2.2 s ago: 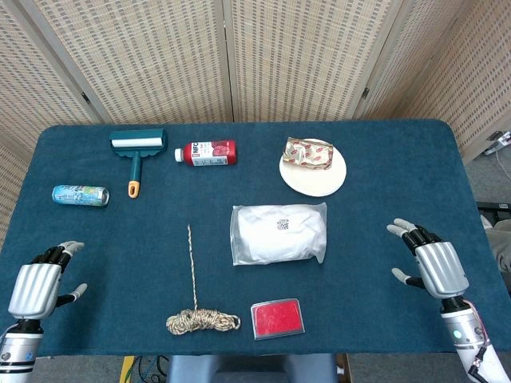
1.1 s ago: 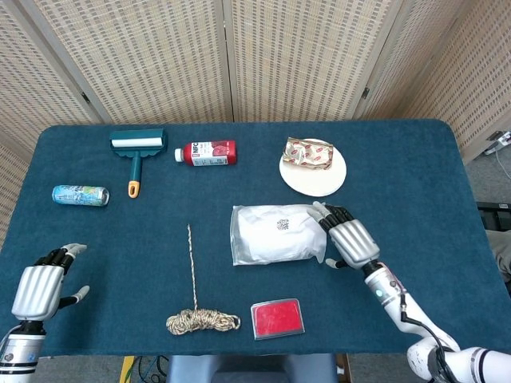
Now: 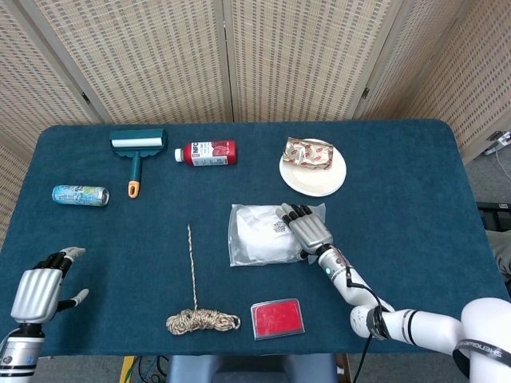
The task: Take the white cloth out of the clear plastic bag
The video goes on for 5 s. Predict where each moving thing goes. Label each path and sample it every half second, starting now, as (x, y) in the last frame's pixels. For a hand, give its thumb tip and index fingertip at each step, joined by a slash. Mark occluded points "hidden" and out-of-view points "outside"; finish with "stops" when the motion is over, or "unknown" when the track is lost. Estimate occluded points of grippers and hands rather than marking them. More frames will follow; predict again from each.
clear plastic bag: (277, 234) (275, 236) (271, 228) (262, 230) (253, 235) (249, 230) (250, 229) (253, 229) (253, 227) (252, 226) (262, 226)
white cloth: (278, 233) (274, 237) (269, 230) (262, 232) (254, 237) (249, 232) (247, 231) (246, 231) (248, 230) (245, 230) (251, 230)
left hand: (87, 291)/(85, 250) (92, 293)/(90, 251) (105, 278)/(102, 237) (139, 259)/(137, 221) (178, 239)/(176, 207) (196, 245)/(198, 211) (208, 253)/(212, 210) (215, 252)/(218, 212) (217, 242)/(220, 219) (207, 239)/(212, 222) (185, 234)/(189, 224)
right hand: (303, 255)/(277, 211) (295, 257)/(279, 224) (294, 252)/(278, 218) (290, 251)/(272, 222) (286, 252)/(264, 228) (281, 246)/(260, 222) (280, 243)/(259, 218) (279, 243)/(257, 218) (279, 243)/(256, 219) (282, 243)/(261, 218) (292, 245)/(272, 217)

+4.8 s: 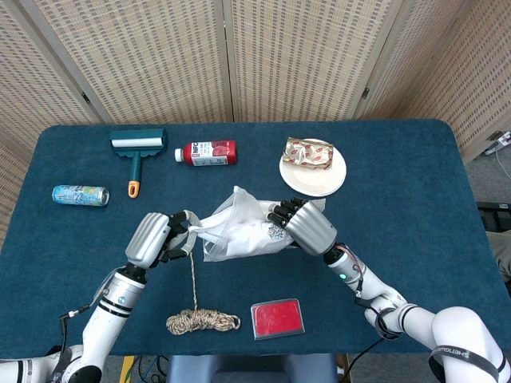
clear plastic bag: (259, 225) (267, 228) (267, 247) (274, 249) (278, 253) (278, 252) (278, 251) (274, 252) (287, 247) (314, 238) (339, 231)
white cloth: (250, 229) (252, 232) (242, 251) (247, 253) (248, 255) (247, 255) (247, 255) (245, 255) (240, 253) (225, 249) (211, 247)
left hand: (194, 234)/(198, 223) (172, 235)/(176, 226) (171, 243)/(176, 237) (174, 247)/(178, 240) (176, 247)/(180, 241) (176, 247)/(180, 241) (176, 247)/(180, 241) (174, 248)/(178, 242) (165, 248)/(170, 241) (145, 245)/(150, 239) (127, 241)/(131, 235)
right hand: (289, 243)/(269, 216) (295, 248)/(276, 218) (303, 254)/(270, 207) (315, 257)/(283, 209) (318, 265)/(293, 221) (331, 265)/(304, 219) (337, 243)/(314, 198) (325, 245)/(300, 206) (333, 240)/(317, 211) (361, 236)/(350, 209) (387, 233)/(378, 203)

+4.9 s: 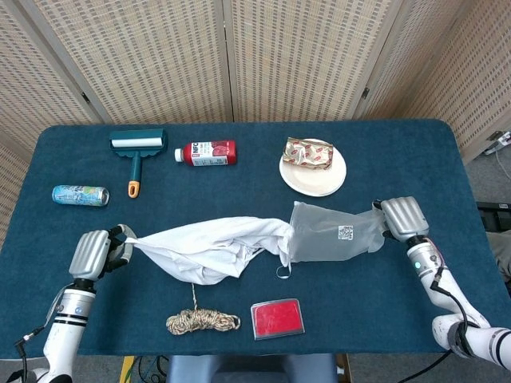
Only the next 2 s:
clear plastic bag: (336, 233) (351, 224) (347, 231) (348, 235) (349, 236)
left hand: (129, 243)/(134, 236) (117, 237)/(121, 231) (123, 248)/(113, 205) (109, 251)/(96, 201) (70, 262)/(62, 214)
right hand: (383, 234)/(374, 204) (402, 229)/(395, 198) (392, 227)/(384, 175) (401, 222)/(398, 162) (423, 238)/(425, 177)

